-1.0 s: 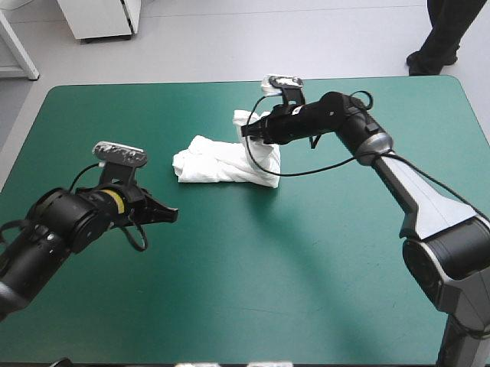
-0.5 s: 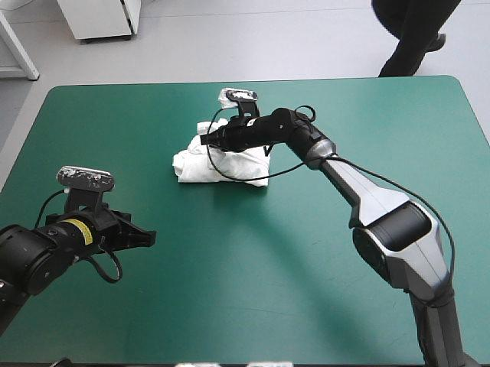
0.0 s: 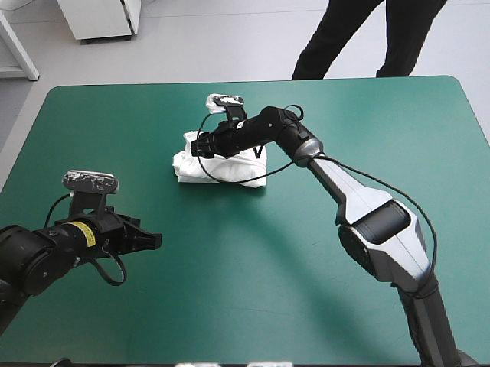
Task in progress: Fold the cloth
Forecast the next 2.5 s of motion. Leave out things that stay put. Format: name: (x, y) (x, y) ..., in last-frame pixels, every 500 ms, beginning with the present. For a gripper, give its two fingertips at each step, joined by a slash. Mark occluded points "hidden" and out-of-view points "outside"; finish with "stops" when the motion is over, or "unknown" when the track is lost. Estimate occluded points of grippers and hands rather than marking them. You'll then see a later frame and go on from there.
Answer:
white cloth: (220, 160) (220, 160) (220, 160) (231, 160) (315, 159) (399, 159)
right gripper: (193, 153)/(192, 144) (242, 151)/(232, 141) (248, 160)/(242, 151) (264, 168)/(261, 161) (348, 174)/(346, 167) (433, 180)/(431, 173)

